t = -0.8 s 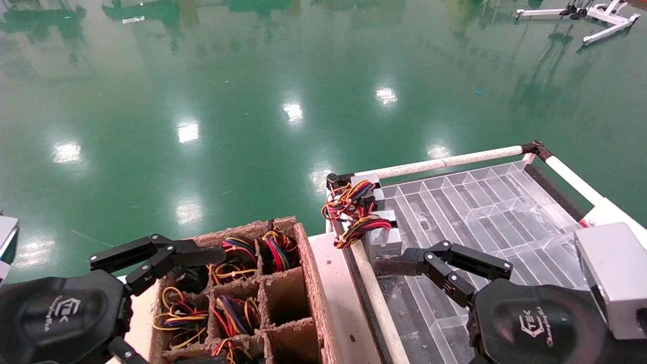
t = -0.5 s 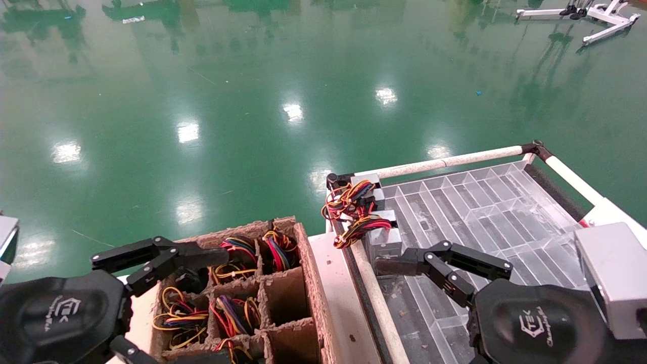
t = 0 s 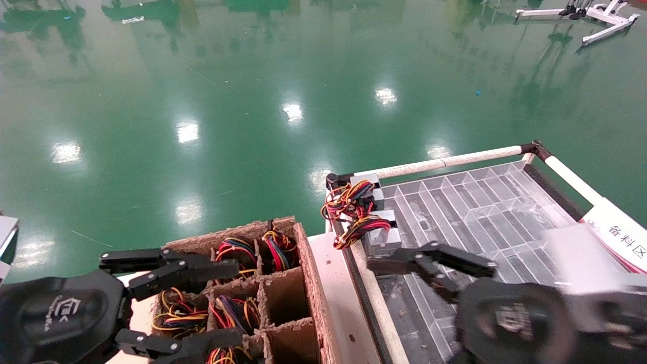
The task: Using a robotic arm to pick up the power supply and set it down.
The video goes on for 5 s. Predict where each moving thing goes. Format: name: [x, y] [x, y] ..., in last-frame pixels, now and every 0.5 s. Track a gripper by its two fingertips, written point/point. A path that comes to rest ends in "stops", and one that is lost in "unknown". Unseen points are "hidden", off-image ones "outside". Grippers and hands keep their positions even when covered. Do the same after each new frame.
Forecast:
gray power supply with colored cables: [281, 259] [281, 259] [281, 259] [281, 259] [281, 258] [281, 254] [300, 231] [332, 197] [485, 194] [467, 259] [444, 264]
robot's left gripper: [234, 336]/[233, 261] [242, 310]/[241, 279] [244, 297]/[243, 290] [244, 296]/[243, 291] [244, 297]/[243, 291] [243, 307]/[242, 281] [236, 333]/[234, 263] [226, 352]/[226, 252] [223, 357]/[223, 250] stops
robot's right gripper: outside/[370, 281] [311, 310]/[328, 258] [277, 287]/[297, 246] [267, 272]/[284, 241] [271, 263]/[281, 246] [275, 254]/[278, 249] [283, 211]/[285, 209] [354, 145]/[356, 143] [478, 143]/[480, 141] [475, 201]/[477, 199] [429, 218]/[430, 217]

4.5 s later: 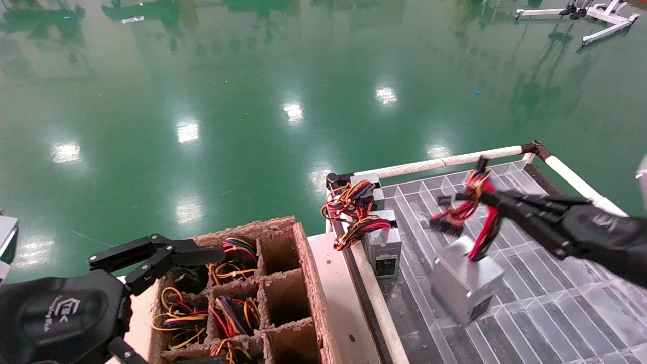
gray power supply with colored cables: [467, 259] [444, 264] [421, 268] [402, 272] stops
robot's right gripper: [475, 201]/[477, 199] [429, 218]/[430, 217] [409, 226]/[410, 225] [417, 235]/[419, 234] [419, 232]/[424, 227] [425, 226]/[438, 211] [414, 243]/[431, 211] [402, 271]/[416, 223] [390, 321]/[397, 251] outside/[382, 290] outside/[381, 294]

